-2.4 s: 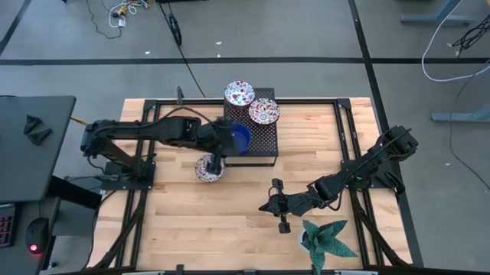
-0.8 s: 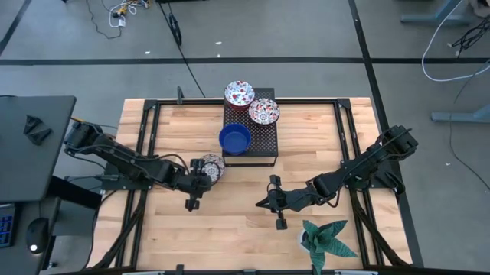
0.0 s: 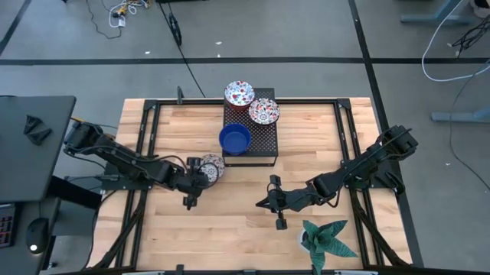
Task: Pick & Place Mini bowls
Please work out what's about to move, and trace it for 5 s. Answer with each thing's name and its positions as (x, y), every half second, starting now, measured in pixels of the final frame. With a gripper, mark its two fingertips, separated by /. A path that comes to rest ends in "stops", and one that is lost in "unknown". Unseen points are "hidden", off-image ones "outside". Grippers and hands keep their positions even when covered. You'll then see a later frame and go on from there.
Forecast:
floral patterned mini bowl: (210, 168) (210, 168) (211, 168) (224, 194) (237, 205) (237, 206) (259, 211) (267, 177) (267, 117) (266, 107) (266, 109)
robot's left gripper: (205, 178)/(204, 185) (206, 178)/(206, 182) (209, 179)/(208, 183) (219, 204)/(219, 204) (227, 219)/(227, 220) (230, 219)/(229, 220) (236, 210)/(232, 218) (233, 200)/(230, 210) (235, 197)/(233, 207) stops
robot's right gripper: (256, 205)/(256, 205) (256, 205)/(256, 205) (256, 205)/(256, 205) (250, 206)/(250, 205) (250, 219)/(246, 211) (248, 219)/(244, 211) (262, 225)/(261, 224) (275, 195)/(275, 194) (264, 123)/(264, 123) stops

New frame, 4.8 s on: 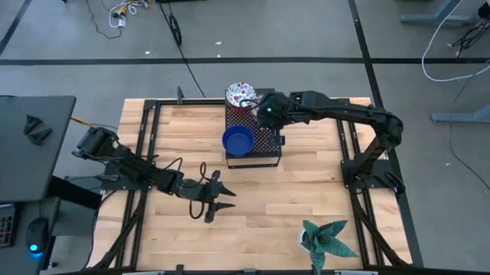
robot's right gripper: (266, 122)/(266, 121) (266, 124)/(266, 123) (265, 120)/(265, 119) (264, 121)/(264, 120) (264, 123)/(265, 120) (266, 123)/(267, 118) (263, 121)/(263, 120) (265, 123)/(265, 123) (266, 124)/(266, 124) (273, 121)/(273, 121) (296, 158)/(296, 158)

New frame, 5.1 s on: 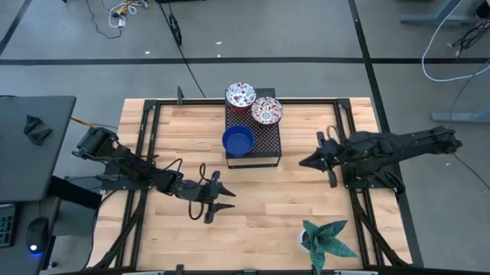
robot's left gripper: (235, 197)/(234, 207) (236, 196)/(235, 205) (237, 193)/(236, 202) (237, 193)/(236, 202) (234, 189)/(234, 197) (204, 176)/(204, 176) (195, 168)/(195, 168) (192, 161)/(192, 161) (190, 168)/(190, 168) stops
robot's right gripper: (299, 163)/(299, 163) (309, 167)/(309, 167) stops

